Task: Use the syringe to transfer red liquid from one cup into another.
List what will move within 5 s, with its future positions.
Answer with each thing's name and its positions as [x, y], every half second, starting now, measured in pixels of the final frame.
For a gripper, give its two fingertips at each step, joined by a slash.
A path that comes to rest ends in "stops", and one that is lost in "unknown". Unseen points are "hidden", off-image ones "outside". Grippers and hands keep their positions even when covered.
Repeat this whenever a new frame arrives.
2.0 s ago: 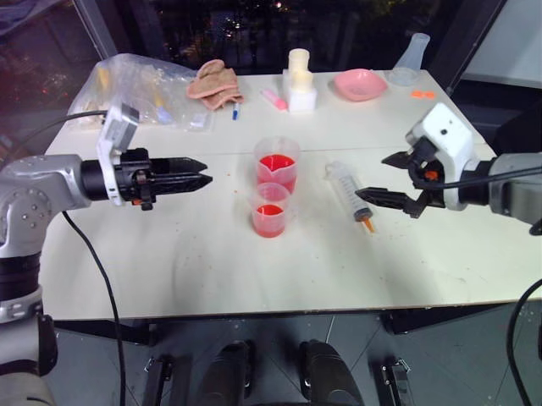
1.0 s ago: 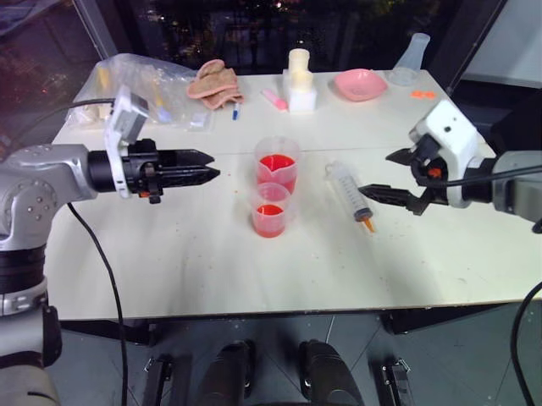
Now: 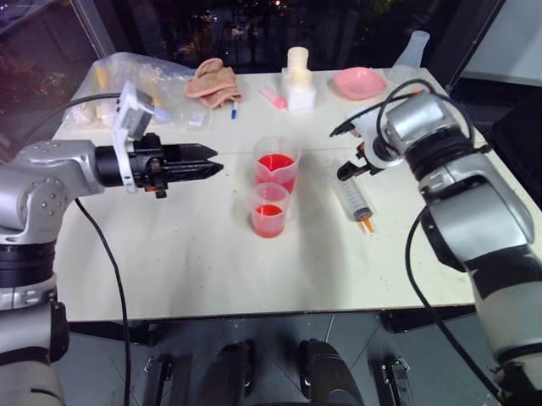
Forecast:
clear syringe with orange tip: [350, 193] [346, 189] [349, 188] [330, 124] [307, 44] [284, 75] [265, 108] [258, 120] [255, 126] stops
left gripper: [224, 167]/[218, 153] [217, 172]/[211, 158] [213, 172]/[207, 158] [214, 114]/[207, 102] [215, 44]/[209, 34] [221, 58]/[216, 48] [229, 77]/[224, 66] [235, 87]/[229, 76] [246, 93]/[240, 85] [260, 101]/[254, 95] [263, 96]/[258, 92]
right gripper: [338, 177]/[364, 157] [331, 183]/[357, 170] [331, 181]/[349, 171] [313, 108]/[336, 101] [290, 17]/[320, 14] [269, 56]/[298, 51] [252, 95]/[277, 87] [244, 107]/[269, 99] [241, 115]/[264, 107] [241, 121]/[264, 112] [243, 119]/[266, 111]

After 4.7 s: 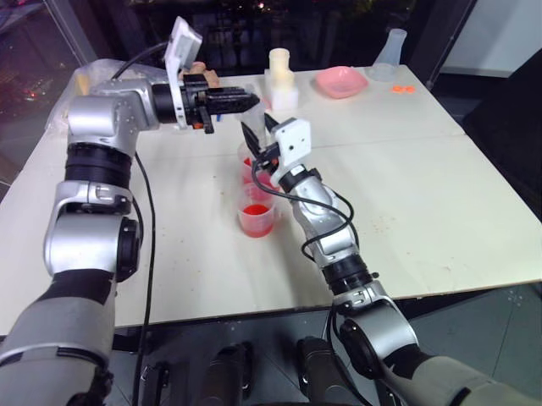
clear syringe with orange tip: [255, 133] [257, 129] [258, 128] [257, 133] [257, 135] [258, 126] [260, 111] [255, 92] [244, 116] [245, 138] [245, 141]
left gripper: [260, 100]/[256, 96] [265, 93]/[259, 89] [267, 90]/[261, 87] [266, 92]/[261, 89] [265, 91]/[260, 88] [257, 90]/[249, 82] [233, 86]/[223, 76] [214, 82]/[205, 73] [235, 78]/[227, 65] [232, 73]/[225, 61] [230, 78]/[224, 66]
right gripper: [241, 121]/[264, 113] [243, 117]/[267, 110] [244, 118]/[269, 111] [244, 124]/[267, 118] [244, 129]/[267, 124] [245, 122]/[269, 116] [247, 108]/[273, 101] [240, 90]/[271, 80] [228, 114]/[258, 101] [230, 135]/[257, 122] [231, 137]/[257, 125]

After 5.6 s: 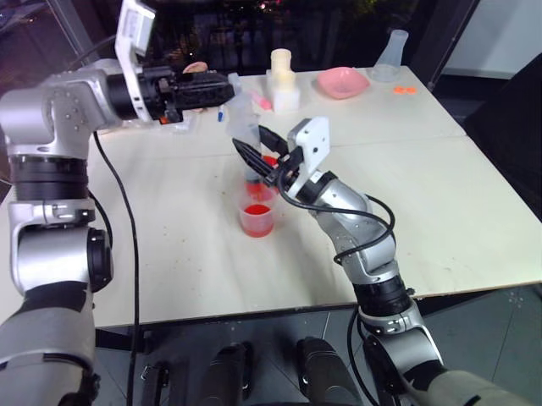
clear syringe with orange tip: [246, 142] [249, 147] [249, 151] [247, 152] [248, 151] [257, 135] [288, 144] [324, 160] [361, 175] [359, 192] [361, 200]
left gripper: [236, 93]/[230, 80] [239, 97]/[246, 90] [240, 104]/[250, 99] [240, 108]/[251, 104] [240, 108]/[251, 103] [240, 95]/[236, 87] [240, 116]/[231, 105] [238, 145]/[229, 133] [237, 174]/[226, 160] [231, 174]/[220, 159] [227, 176]/[215, 160]
right gripper: [232, 138]/[257, 125] [235, 143]/[260, 130] [234, 146]/[259, 133] [232, 142]/[257, 130] [232, 140]/[258, 129] [243, 116]/[272, 109] [272, 127]/[299, 119] [307, 146]/[329, 137] [341, 165]/[360, 155] [335, 181]/[357, 168] [335, 182]/[362, 163]

